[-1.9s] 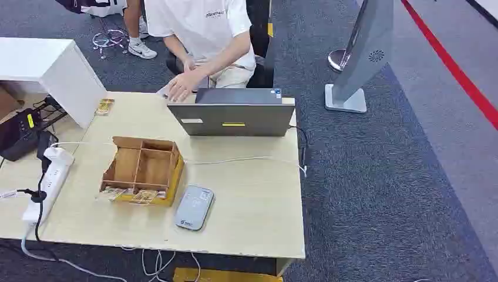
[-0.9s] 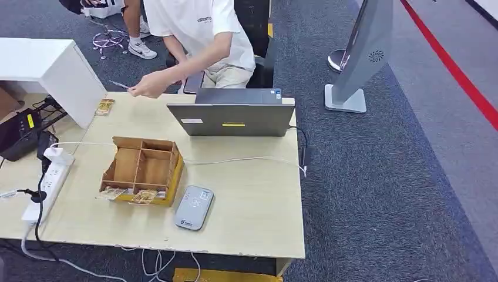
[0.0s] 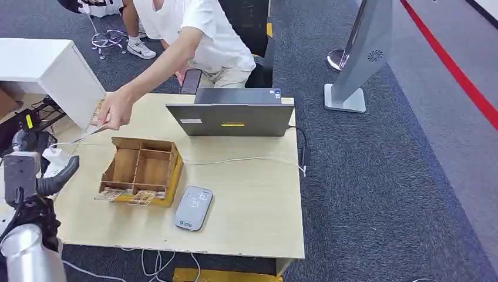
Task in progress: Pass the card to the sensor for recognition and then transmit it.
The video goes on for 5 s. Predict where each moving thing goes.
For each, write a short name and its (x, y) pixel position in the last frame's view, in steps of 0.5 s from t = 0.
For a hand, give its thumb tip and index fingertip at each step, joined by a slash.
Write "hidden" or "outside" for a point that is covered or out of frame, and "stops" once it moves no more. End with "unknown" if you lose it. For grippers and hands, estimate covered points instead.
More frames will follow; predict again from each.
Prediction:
white card: (89, 134) hidden (82, 79) (106, 83) (157, 141) (182, 181) hidden (174, 150) (153, 119) (132, 89) (120, 71)
grey robot hand: (76, 158)/(22, 132) (76, 119)/(72, 97) (88, 81)/(82, 72) (108, 85)/(101, 75) (161, 144)/(161, 135) (183, 182)/(185, 173) (192, 197)/(195, 189) (178, 152)/(179, 141) (152, 120)/(153, 108) (125, 89)/(127, 74) (111, 91)/(115, 72)
human hand on the right: (102, 127)/(98, 124) (100, 117)/(97, 113) (118, 74)/(107, 79) (232, 90)/(245, 95) (254, 96)/(275, 100) (254, 97)/(275, 101) (253, 95)/(275, 101) (259, 100)/(279, 101) (200, 78)/(214, 95) (142, 57)/(150, 89) (128, 50)/(133, 87)

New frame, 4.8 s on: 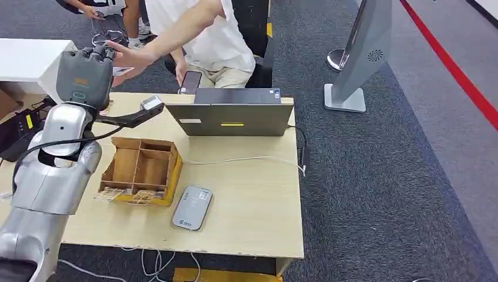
white card: (120, 71) hidden hidden hidden (182, 88) (179, 97) (176, 108) (174, 115) stops
grey robot hand: (109, 70)/(112, 55) (113, 123)/(119, 98) (117, 175)/(125, 141) (124, 209)/(132, 168) (133, 214)/(137, 171) (132, 213)/(134, 171) (128, 211)/(128, 170) (128, 208)/(127, 168) (133, 207)/(131, 167) (135, 207)/(133, 169) (137, 205)/(137, 174)
human hand on the right: (107, 44)/(111, 86) (159, 60)/(165, 90) (211, 77)/(218, 94) (228, 85)/(234, 94) (192, 80)/(193, 86) (181, 83)/(181, 91) (175, 89)/(175, 98) (175, 84)/(176, 93) (212, 70)/(218, 77) (260, 76)/(274, 82) (262, 94)/(282, 101)

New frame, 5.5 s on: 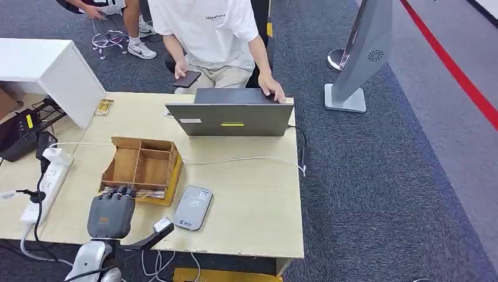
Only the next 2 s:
gold patterned packet: (142, 195) (136, 187) (127, 141) (129, 87) (143, 72)
grey robot hand: (132, 199)/(132, 192) (124, 193)/(125, 186) (116, 150)/(115, 142) (118, 95)/(115, 83) (131, 79)/(128, 64)
human hand on the right: (267, 94)/(277, 101) (268, 95)/(279, 101) (217, 86)/(221, 101) (145, 72)/(124, 84) (141, 61)/(105, 53)

